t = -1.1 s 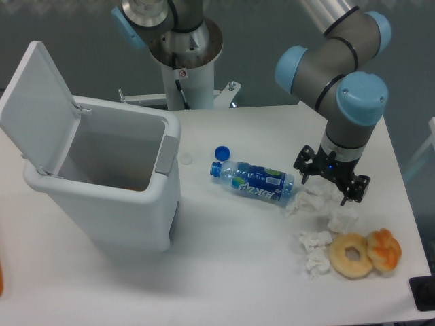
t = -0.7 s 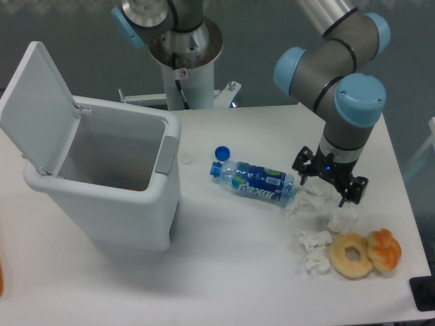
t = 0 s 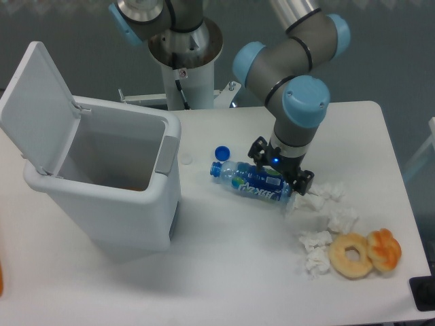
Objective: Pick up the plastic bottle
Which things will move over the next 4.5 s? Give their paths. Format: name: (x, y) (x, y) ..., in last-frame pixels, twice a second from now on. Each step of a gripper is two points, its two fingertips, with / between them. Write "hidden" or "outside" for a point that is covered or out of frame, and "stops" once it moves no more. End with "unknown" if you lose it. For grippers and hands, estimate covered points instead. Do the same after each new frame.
blue plastic bottle: (255, 181) (255, 181) (255, 181) (255, 181) (256, 178) (258, 174) (259, 175) (260, 176) (272, 178) (283, 180)
gripper: (287, 193)/(257, 171) (269, 191)/(249, 162) (253, 183)/(238, 153) (258, 190)/(243, 161) (255, 190)/(240, 160) (253, 192)/(238, 164) (248, 196)/(231, 170) (244, 194)/(231, 175) (247, 193)/(239, 184) (282, 205)/(272, 195)

